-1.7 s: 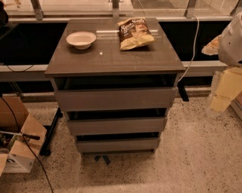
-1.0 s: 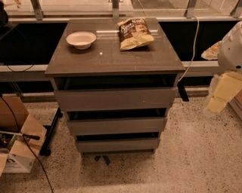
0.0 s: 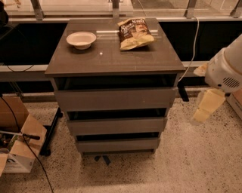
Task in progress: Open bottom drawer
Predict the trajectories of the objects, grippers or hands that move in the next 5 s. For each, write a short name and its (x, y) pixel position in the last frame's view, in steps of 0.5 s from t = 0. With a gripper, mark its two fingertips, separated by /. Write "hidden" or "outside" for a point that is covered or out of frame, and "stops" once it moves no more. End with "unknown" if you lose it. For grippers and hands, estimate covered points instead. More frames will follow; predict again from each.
robot gripper with yellow fingers: (194, 72)/(195, 123) (182, 83)/(181, 128) (171, 94)/(167, 132) (169, 97)/(164, 135) (170, 106)/(166, 142) (171, 117)/(166, 148) (168, 122)/(163, 151) (162, 126)/(157, 154) (157, 132)/(151, 158) (153, 137)/(146, 161) (152, 137)/(144, 163)

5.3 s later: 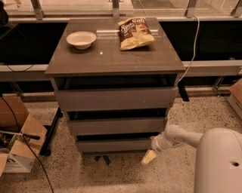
grey bottom drawer: (118, 142) (118, 142) (118, 142) (118, 142) (118, 143) (117, 144) (117, 145) (117, 146) (117, 147) (118, 149) (118, 150)
robot gripper with yellow fingers: (150, 138)/(143, 164) (148, 138)/(140, 162) (146, 138)/(138, 161) (143, 136)/(135, 158) (143, 137)/(135, 154) (142, 138)/(137, 150) (141, 139)/(138, 148) (140, 143)/(137, 150) (139, 144)/(137, 150) (141, 147)/(137, 155) (143, 150)/(138, 162)

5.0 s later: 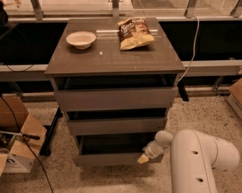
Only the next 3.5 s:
grey bottom drawer: (118, 150) (118, 150) (118, 150) (118, 151) (118, 153) (118, 152) (118, 153) (118, 156)
robot gripper with yellow fingers: (143, 150)/(138, 162) (143, 150)/(138, 165) (144, 150)/(138, 165) (144, 151)/(140, 162) (143, 156)/(141, 163) (142, 155)/(138, 165) (146, 156)/(137, 175) (146, 163)/(139, 178)

